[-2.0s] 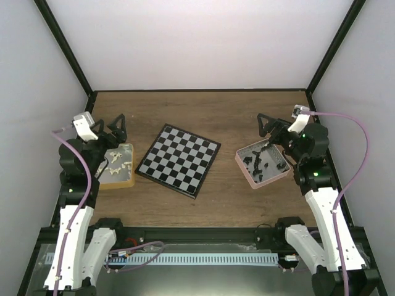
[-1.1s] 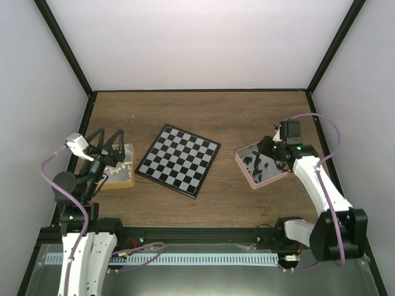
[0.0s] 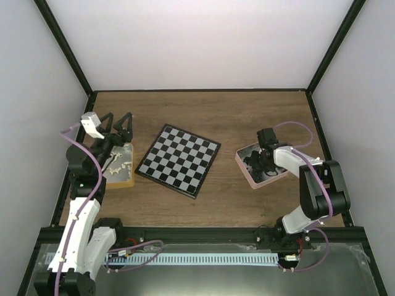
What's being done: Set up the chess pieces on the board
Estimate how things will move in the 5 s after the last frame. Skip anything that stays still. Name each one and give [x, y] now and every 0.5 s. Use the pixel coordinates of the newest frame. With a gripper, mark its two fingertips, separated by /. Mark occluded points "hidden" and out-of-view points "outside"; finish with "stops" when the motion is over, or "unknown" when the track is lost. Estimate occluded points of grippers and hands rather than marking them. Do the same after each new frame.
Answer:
black chess piece: hidden hidden [210, 134] [196, 141] [185, 146] [185, 146] hidden hidden hidden hidden [173, 137]
left gripper: [112, 113]/[130, 113] [124, 115]/[139, 116] [160, 122]/[162, 126] [177, 131]/[177, 135] [184, 139]/[184, 143] [185, 142]/[185, 144] [161, 137]/[160, 144] [153, 154]/[155, 157] [154, 158]/[156, 161] [155, 157]/[157, 160] [167, 142]/[168, 146]
right gripper: [253, 164]/[255, 158] [244, 158]/[246, 155] [218, 144]/[219, 141] [197, 145]/[197, 142] [186, 149]/[186, 146] [185, 150]/[186, 147] [192, 155]/[193, 152] [194, 156]/[195, 153] [194, 156]/[196, 153] [194, 157]/[196, 154] [196, 147]/[197, 144]

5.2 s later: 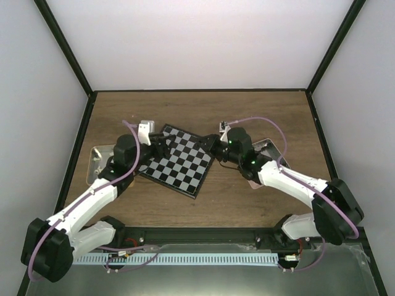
black chess piece: [173, 137] [194, 145] [199, 144] [199, 144] hidden hidden hidden hidden hidden hidden hidden
left gripper: [173, 136]/[173, 139] [192, 143]/[194, 149] [198, 143]/[197, 148] [194, 147]/[194, 150] [180, 161]/[182, 163] [170, 174]/[174, 175] [171, 175]/[174, 176] [171, 172]/[174, 174] [161, 168]/[164, 169] [151, 162]/[154, 163] [149, 156]/[152, 158]
right gripper: [197, 142]/[198, 139] [195, 144]/[197, 139] [196, 145]/[197, 139] [201, 147]/[202, 139] [214, 152]/[214, 141] [221, 157]/[222, 146] stops

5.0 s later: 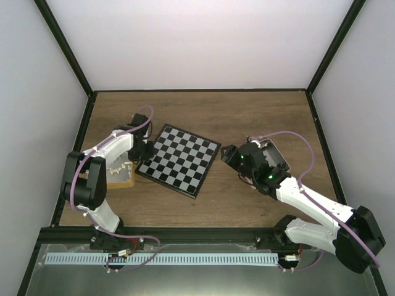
black chess piece: hidden hidden hidden hidden hidden [257, 154] hidden hidden hidden [232, 134] [215, 146]
left gripper: [149, 155]/[152, 157] [149, 155]/[152, 157] [148, 155]/[152, 157] [153, 144]/[151, 154] [158, 132]/[151, 151] [160, 131]/[154, 151] [162, 131]/[155, 150] [163, 131]/[157, 150] [170, 134]/[164, 146] [184, 137]/[181, 143] [202, 139]/[200, 142]
right gripper: [222, 157]/[222, 147] [222, 157]/[222, 147] [222, 157]/[222, 147] [236, 155]/[238, 147] [252, 153]/[256, 148] [255, 158]/[258, 152] [255, 158]/[257, 153] [255, 157]/[257, 154] [249, 148]/[250, 145] [231, 138]/[233, 135] [215, 148]/[216, 146]

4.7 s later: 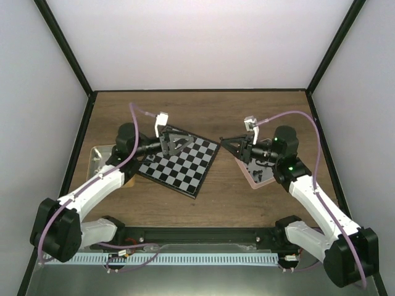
black chess piece: [222, 139] [209, 152] [209, 152] [209, 151] hidden hidden hidden hidden hidden [143, 168] [143, 168]
left gripper: [193, 138]/[191, 141] [210, 141]/[208, 144] [211, 149]/[210, 151] [207, 149]/[207, 151] [168, 152]/[167, 158] [153, 163]/[153, 167] [146, 168]/[147, 171] [146, 167]/[147, 171] [147, 163]/[148, 170] [152, 152]/[150, 162] [164, 142]/[161, 154]
right gripper: [221, 143]/[223, 141] [209, 153]/[209, 150] [209, 154]/[209, 151] [209, 156]/[211, 146] [214, 152]/[212, 147] [215, 152]/[214, 147] [215, 152]/[215, 147] [215, 152]/[215, 147] [218, 151]/[218, 146] [238, 150]/[239, 142] [244, 159]/[247, 152]

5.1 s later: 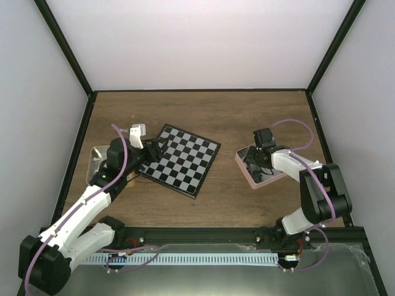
black chess piece: [248, 160] [248, 160] [246, 159] [246, 158] hidden [222, 142] [214, 148] [208, 152] [207, 152] hidden hidden
left gripper: [168, 139]/[164, 152] [170, 141]/[165, 152] [170, 141]/[165, 152] [170, 141]/[166, 152] [177, 141]/[174, 148] [194, 137]/[192, 140] [203, 145]/[202, 148] [208, 150]/[207, 153] [204, 147]/[203, 150] [180, 136]/[181, 139] [167, 135]/[170, 137]
right gripper: [245, 162]/[249, 154] [246, 162]/[249, 157] [245, 160]/[248, 157] [244, 159]/[247, 157] [249, 156]/[250, 152] [223, 146]/[224, 143] [214, 150]/[215, 148] [208, 155]/[210, 150] [209, 157]/[212, 148] [217, 153]/[216, 147] [219, 153]/[219, 146]

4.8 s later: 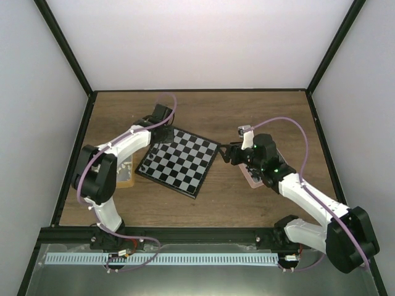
left gripper: [168, 136]/[170, 138] [167, 134]/[169, 136] [166, 133]/[169, 135] [166, 131]/[170, 134] [167, 129]/[171, 134] [171, 127]/[171, 135] [174, 126]/[171, 136] [174, 126]/[171, 136] [180, 128]/[177, 137] [195, 134]/[193, 141] [209, 140]/[208, 144]
right gripper: [219, 153]/[218, 146] [219, 154]/[219, 147] [219, 154]/[219, 147] [220, 154]/[220, 147] [227, 154]/[227, 148] [240, 157]/[242, 151] [249, 158]/[252, 154] [249, 156]/[251, 153] [245, 152]/[246, 149] [234, 151]/[236, 148] [224, 150]/[225, 148]

